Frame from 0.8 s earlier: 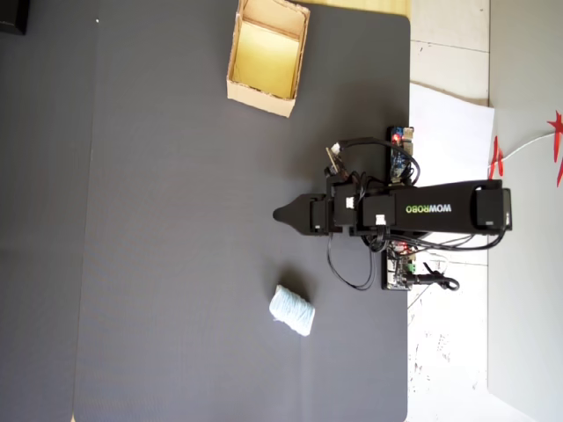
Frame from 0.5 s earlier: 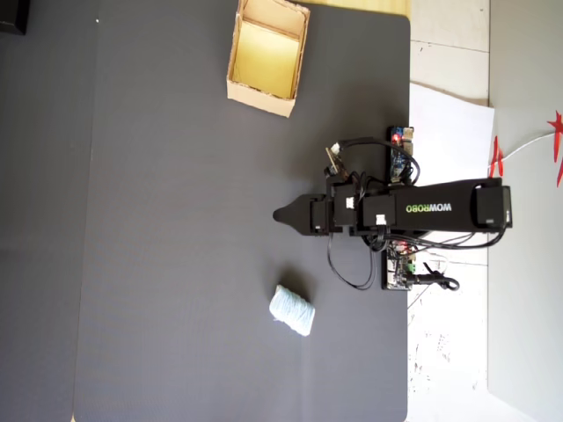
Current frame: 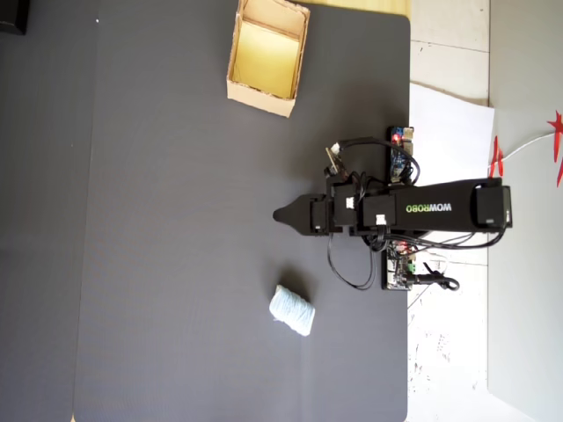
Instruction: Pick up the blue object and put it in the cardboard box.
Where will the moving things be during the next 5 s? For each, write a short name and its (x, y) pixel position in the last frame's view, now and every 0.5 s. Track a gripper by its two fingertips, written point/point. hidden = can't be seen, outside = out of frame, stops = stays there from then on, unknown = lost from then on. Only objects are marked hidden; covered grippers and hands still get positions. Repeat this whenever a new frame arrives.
black robot gripper: (274, 215)/(277, 215) (274, 215)/(277, 215) (274, 215)/(277, 215) (274, 215)/(277, 215) (274, 215)/(277, 215) (277, 231)/(281, 232) (283, 259)/(287, 259) (289, 287)/(293, 286) (289, 305)/(300, 294) (288, 319)/(305, 298) (285, 327)/(300, 306)

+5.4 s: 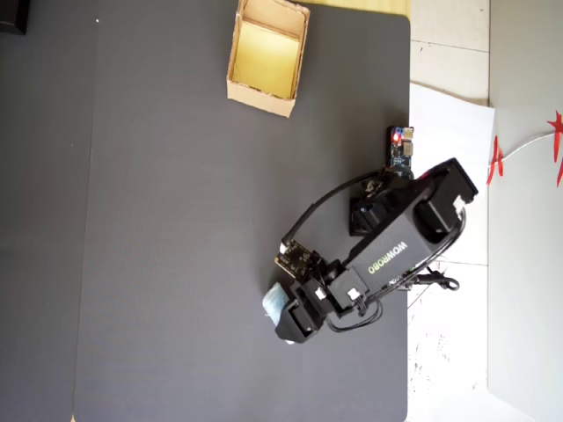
light blue spool of string: (284, 313) (268, 292) (255, 233) (262, 159) (269, 85) (271, 58) (270, 62) (269, 65) stops
black robot gripper: (276, 332)/(291, 315) (259, 310)/(275, 299) (244, 244)/(262, 241) (251, 159)/(266, 167) (258, 74)/(270, 94) (256, 59)/(267, 83) (247, 90)/(260, 115) (242, 121)/(255, 144) (253, 153)/(262, 168) (264, 184)/(270, 191) (273, 209)/(276, 210)

